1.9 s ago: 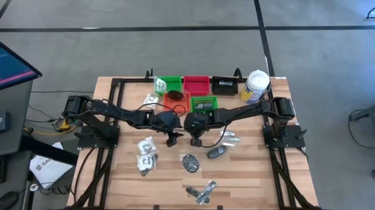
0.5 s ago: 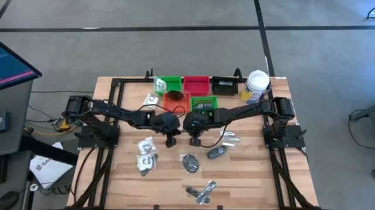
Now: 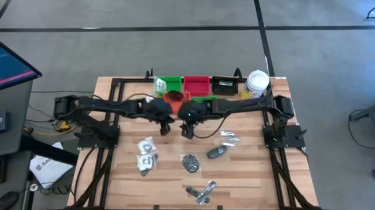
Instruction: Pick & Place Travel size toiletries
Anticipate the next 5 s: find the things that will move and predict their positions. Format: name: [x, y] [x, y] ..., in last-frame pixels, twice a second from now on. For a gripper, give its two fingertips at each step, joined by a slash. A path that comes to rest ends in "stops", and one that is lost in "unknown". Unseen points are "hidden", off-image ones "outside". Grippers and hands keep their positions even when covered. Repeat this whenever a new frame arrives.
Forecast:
black folding comb in plastic wrap: [176, 119] [178, 101] [191, 88] [200, 79] [197, 78] [196, 80] [195, 84] [195, 87] stops
robot's left gripper: [174, 121]/[174, 121] [172, 104]/[172, 105] [191, 92]/[191, 92] [199, 85]/[199, 85] [193, 80]/[193, 80] [194, 86]/[194, 86] [193, 84]/[194, 85] [192, 81]/[194, 83] [195, 75]/[197, 77] [197, 84]/[199, 87] [185, 110]/[187, 113]
robot's right gripper: [180, 126]/[183, 118] [181, 110]/[185, 102] [192, 107]/[195, 98] [208, 104]/[210, 95] [212, 97]/[215, 89] [211, 94]/[214, 86] [211, 94]/[214, 86] [211, 94]/[214, 86] [211, 94]/[214, 86] [211, 94]/[214, 87] [196, 115]/[199, 108]

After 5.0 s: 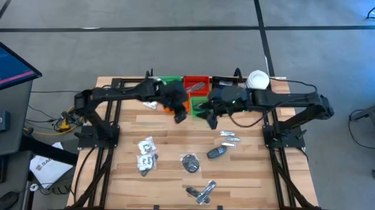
black folding comb in plastic wrap: [149, 165] [149, 165] [149, 165] [149, 165] [149, 165] [149, 165] [149, 165] [152, 165] [162, 154] [169, 153] [176, 150]
white item in clear packet: [146, 162] [145, 162] [145, 162] [143, 160] [139, 156] [137, 151] stops
white item in clear packet: [146, 146] [146, 146] [146, 146] [146, 144] [145, 141] [145, 137] stops
robot's left gripper: [185, 110]/[187, 113] [165, 133]/[167, 136] [148, 160]/[148, 160] [138, 159]/[138, 159] [136, 153]/[136, 153] [144, 151]/[144, 151] [147, 162]/[147, 162] [151, 162]/[151, 162] [164, 145]/[164, 145] [176, 148]/[176, 148] [184, 139]/[184, 139]
robot's right gripper: [196, 115]/[199, 108] [183, 131]/[185, 124] [177, 144]/[178, 138] [177, 145]/[178, 139] [176, 146]/[177, 139] [176, 146]/[177, 139] [176, 146]/[177, 139] [177, 151]/[178, 144] [180, 155]/[180, 147] stops

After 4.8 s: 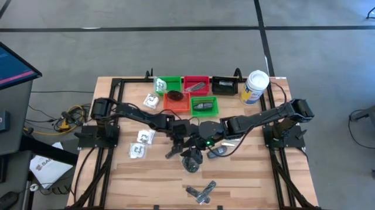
robot's left gripper: [183, 142]/[183, 142] [185, 139]/[185, 139] [175, 148]/[175, 148] [170, 158]/[170, 158] [171, 157]/[171, 157] [172, 157]/[172, 157] [169, 158]/[169, 158] [171, 159]/[171, 159] [171, 159]/[171, 159] [170, 159]/[170, 159] [172, 156]/[172, 156]
robot's right gripper: [181, 155]/[182, 148] [183, 156]/[185, 148] [188, 155]/[190, 148] [188, 154]/[190, 146] [188, 150]/[190, 143] [190, 157]/[192, 150] [184, 156]/[187, 149] [184, 160]/[186, 153] [186, 165]/[188, 158] [188, 164]/[190, 158] [190, 165]/[192, 159]

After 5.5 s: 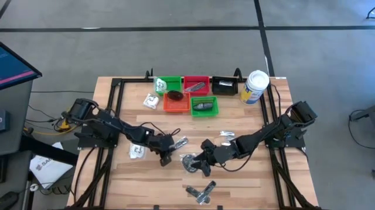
robot's left gripper: [172, 155]/[172, 155] [175, 150]/[175, 150] [175, 149]/[175, 149] [176, 149]/[176, 149] [178, 145]/[178, 145] [180, 134]/[180, 134] [181, 131]/[181, 131] stops
robot's right gripper: [191, 165]/[194, 160] [191, 167]/[194, 162] [202, 167]/[205, 163] [217, 155]/[219, 152] [228, 138]/[229, 136] [232, 134]/[232, 132] [231, 135]/[231, 133] [227, 134]/[227, 132] [229, 135]/[229, 132] [227, 137]/[227, 130] [232, 138]/[232, 132]

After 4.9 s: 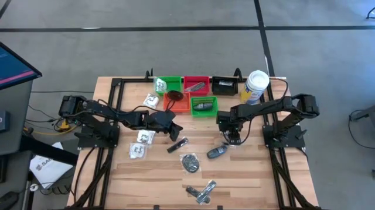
robot's right gripper: [231, 138]/[231, 131] [230, 137]/[230, 132] [228, 134]/[229, 130] [225, 131]/[225, 127] [222, 132]/[222, 126] [222, 132]/[223, 127] [222, 132]/[223, 127] [223, 132]/[223, 127] [224, 131]/[224, 126] [222, 131]/[223, 127] [225, 133]/[226, 128]

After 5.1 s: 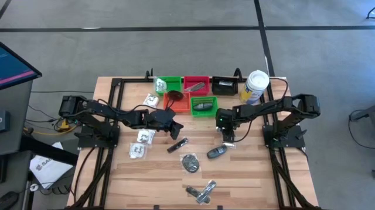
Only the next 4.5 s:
wrapped silver nail clipper: [223, 129] [224, 129] hidden hidden [221, 85] hidden [221, 79] [223, 81] [226, 81] [224, 84]
robot's left gripper: [183, 127]/[183, 127] [183, 126]/[183, 126] [183, 126]/[183, 126] [184, 126]/[184, 126] [183, 124]/[183, 124] [182, 115]/[182, 115] [180, 113]/[180, 113] stops
robot's right gripper: [225, 133]/[226, 128] [226, 132]/[226, 131] [228, 128]/[228, 126] [226, 113]/[226, 112] [225, 85]/[226, 84] [229, 79]/[230, 78] [224, 79]/[224, 78] [227, 80]/[228, 79] [231, 86]/[231, 85] [228, 87]/[228, 85]

